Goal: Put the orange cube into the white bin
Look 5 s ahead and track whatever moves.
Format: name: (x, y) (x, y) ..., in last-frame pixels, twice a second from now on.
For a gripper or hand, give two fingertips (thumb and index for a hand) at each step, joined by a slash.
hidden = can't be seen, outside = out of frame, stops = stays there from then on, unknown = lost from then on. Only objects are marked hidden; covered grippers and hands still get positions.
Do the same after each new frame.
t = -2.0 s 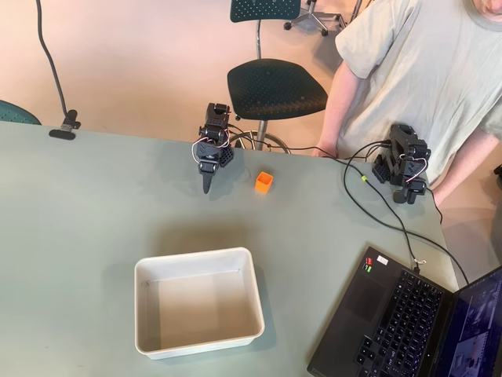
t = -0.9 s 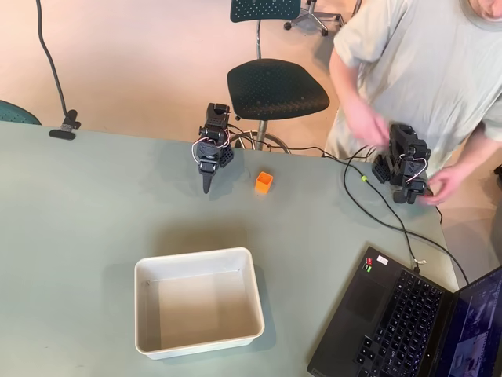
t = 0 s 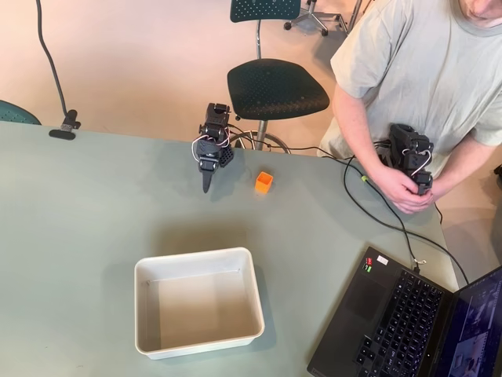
black robot gripper: (206, 190)/(206, 193) (207, 158)/(206, 160) (227, 167)/(228, 170) (246, 168)/(257, 172) (263, 165)/(290, 170) (263, 163)/(297, 173) (251, 163)/(287, 180) (246, 166)/(281, 189) (245, 164)/(281, 186) (246, 166)/(282, 188) (248, 168)/(280, 190)
hand on the left: (417, 189)/(430, 200) (441, 150)/(457, 160) (470, 172)/(482, 181) outside outside outside (482, 186)/(492, 182) (471, 196)/(481, 197) (470, 192)/(478, 191) (466, 194)/(474, 197) (469, 196)/(474, 200)
hand on the right: (424, 188)/(413, 206) (439, 163)/(423, 179) (453, 162)/(437, 174) (460, 163)/(446, 170) (462, 167)/(449, 167) (455, 168)/(446, 168) (443, 169)/(437, 173) (445, 174)/(440, 181) (446, 173)/(442, 180) (446, 175)/(441, 182) (449, 177)/(445, 185)

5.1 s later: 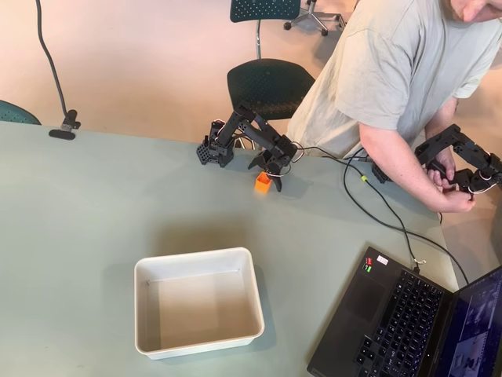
black robot gripper: (249, 168)/(279, 191) (251, 170)/(271, 188) (256, 175)/(276, 192) (256, 175)/(275, 192) (255, 176)/(268, 189) (255, 176)/(268, 189) (255, 176)/(268, 189) (257, 179)/(270, 192) (260, 181)/(272, 194) stops
hand on the right: (450, 177)/(446, 185) (450, 181)/(446, 187) (451, 184)/(446, 190) (450, 184)/(446, 190) (449, 184)/(446, 189) (450, 184)/(446, 190) (451, 184)/(446, 190) (453, 185)/(448, 190) (455, 185)/(449, 190) (455, 185)/(449, 189) (461, 186)/(454, 191)

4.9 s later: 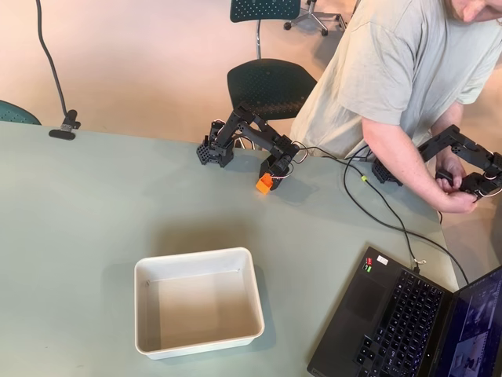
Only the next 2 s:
orange cube: (264, 184) (277, 197) (264, 227) (233, 267) (202, 307)
black robot gripper: (260, 178)/(271, 190) (271, 191)/(282, 201) (262, 205)/(270, 214) (239, 218)/(244, 229) (216, 232)/(217, 243)
hand on the left: (474, 198)/(477, 203) outside outside outside (499, 235)/(500, 255)
hand on the right: (457, 186)/(449, 190) (481, 187)/(474, 195) (491, 194)/(483, 203) (492, 206)/(483, 215) (494, 218)/(482, 227)

